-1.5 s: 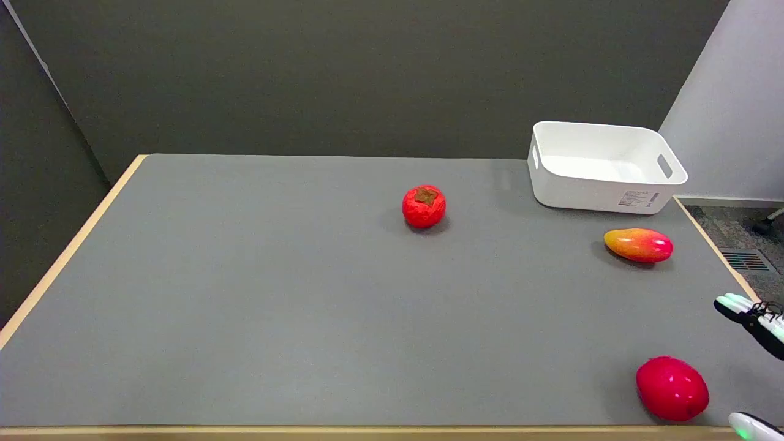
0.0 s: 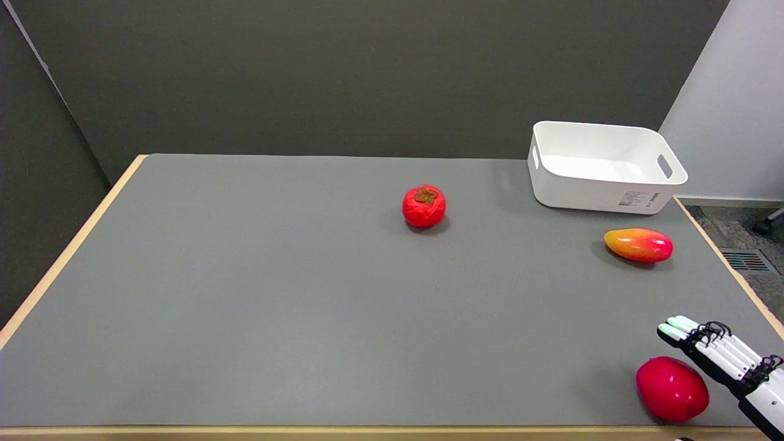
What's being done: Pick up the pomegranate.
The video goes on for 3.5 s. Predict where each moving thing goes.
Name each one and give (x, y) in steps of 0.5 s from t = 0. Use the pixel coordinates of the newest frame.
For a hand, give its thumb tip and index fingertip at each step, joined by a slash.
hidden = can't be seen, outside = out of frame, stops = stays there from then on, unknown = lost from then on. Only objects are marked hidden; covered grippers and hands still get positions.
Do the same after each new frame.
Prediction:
glossy crimson round fruit: (673, 388) (673, 388) (673, 388) (672, 386) (672, 381) (671, 376) (676, 368) (685, 314)
five-fingered robot hand: (677, 440)/(660, 328) (677, 440)/(655, 333) (671, 434)/(649, 334) (667, 426)/(646, 337) (665, 419)/(645, 340) (664, 412)/(643, 344) (660, 406)/(658, 334) (664, 351)/(674, 281)

